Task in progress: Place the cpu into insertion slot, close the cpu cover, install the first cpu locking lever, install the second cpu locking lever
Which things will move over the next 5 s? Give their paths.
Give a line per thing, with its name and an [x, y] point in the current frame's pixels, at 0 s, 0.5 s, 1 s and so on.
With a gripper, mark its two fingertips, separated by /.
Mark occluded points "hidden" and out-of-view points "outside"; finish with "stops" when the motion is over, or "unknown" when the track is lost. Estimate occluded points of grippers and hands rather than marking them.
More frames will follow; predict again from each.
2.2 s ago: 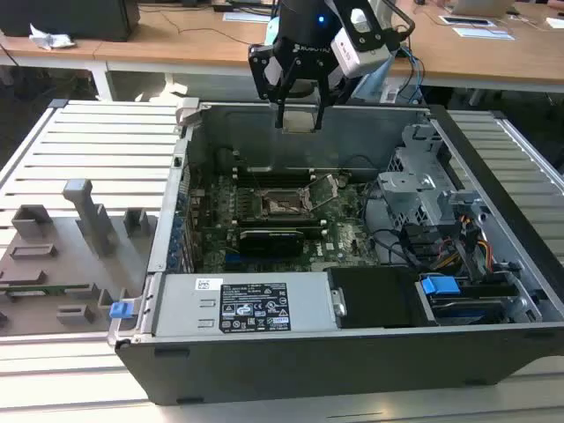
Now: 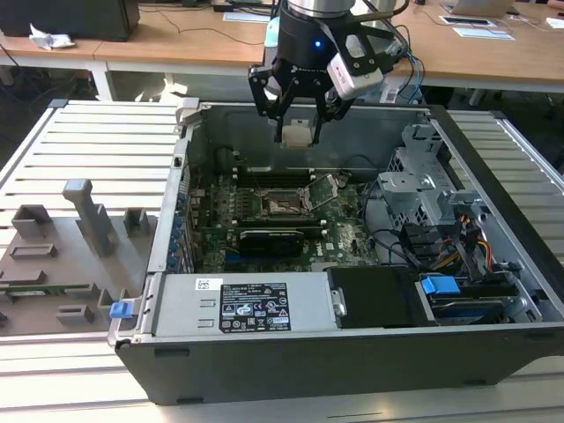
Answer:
silver square CPU chip: [297, 137] [296, 139] [296, 141] [296, 144] [295, 146] [295, 148] [295, 150] [295, 152] [294, 153] [294, 156] [293, 159]
gripper: [312, 142]/[281, 140] [312, 143]/[281, 142] [311, 146]/[281, 145] [311, 148]/[280, 147] [311, 150]/[280, 149] [310, 152]/[280, 150] [310, 153]/[280, 152] [310, 155]/[280, 154] [309, 157]/[280, 156] [309, 160]/[279, 159] [309, 163]/[279, 162]

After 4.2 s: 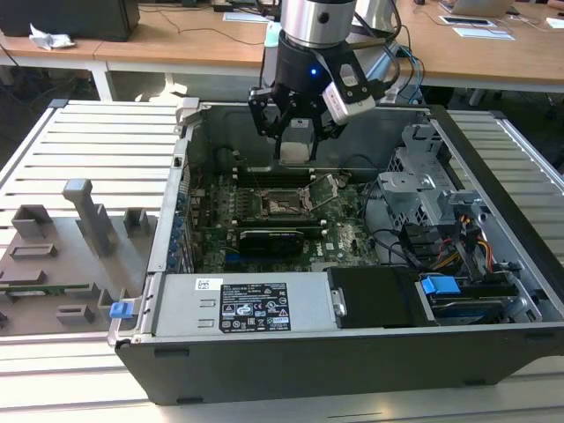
silver square CPU chip: [294, 154] [294, 157] [293, 160] [293, 163] [293, 165] stops
gripper: [309, 158]/[280, 157] [309, 160]/[279, 159] [308, 165]/[279, 164] [308, 167]/[279, 166] [307, 169]/[278, 168] [307, 171]/[278, 170] [306, 172]/[278, 172] [306, 175]/[278, 174] [306, 174]/[278, 174] stops

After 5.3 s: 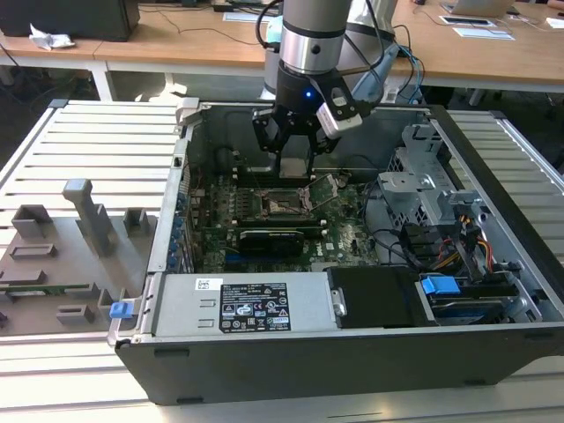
silver square CPU chip: [293, 168] [293, 171] [293, 174] [293, 177] stops
gripper: [306, 172]/[280, 171] [306, 174]/[280, 174] [306, 178]/[280, 177] [306, 181]/[280, 181] [305, 185]/[279, 184] stops

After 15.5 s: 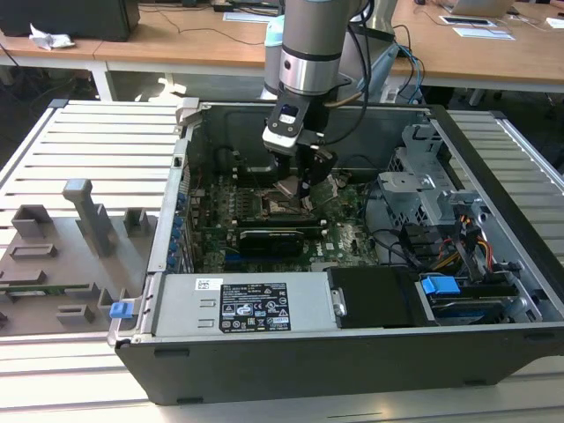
gripper: [301, 197]/[284, 183] [300, 198]/[285, 183] [299, 199]/[285, 183] [297, 200]/[285, 184] [296, 200]/[286, 184] [293, 201]/[286, 185] [291, 201]/[287, 185] [289, 201]/[287, 184] [295, 201]/[292, 184] [292, 202]/[289, 185] [290, 207]/[287, 190]

